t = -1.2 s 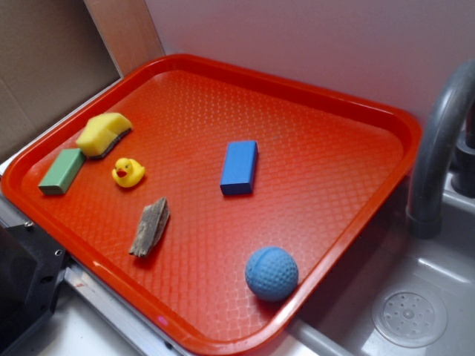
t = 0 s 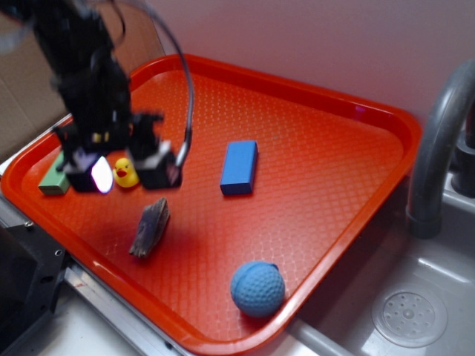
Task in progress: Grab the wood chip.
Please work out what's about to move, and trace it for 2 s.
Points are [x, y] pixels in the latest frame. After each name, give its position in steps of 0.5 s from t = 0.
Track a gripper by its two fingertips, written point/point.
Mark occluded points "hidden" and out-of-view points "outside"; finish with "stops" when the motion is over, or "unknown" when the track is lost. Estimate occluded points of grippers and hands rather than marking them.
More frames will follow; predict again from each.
wood chip: [151, 227] [151, 227] [143, 231] [112, 171] [87, 88]
black robot gripper: [96, 190]/[151, 186] [117, 222]/[167, 225] [122, 234]/[162, 240] [95, 170]/[122, 177] [70, 85]/[95, 92]

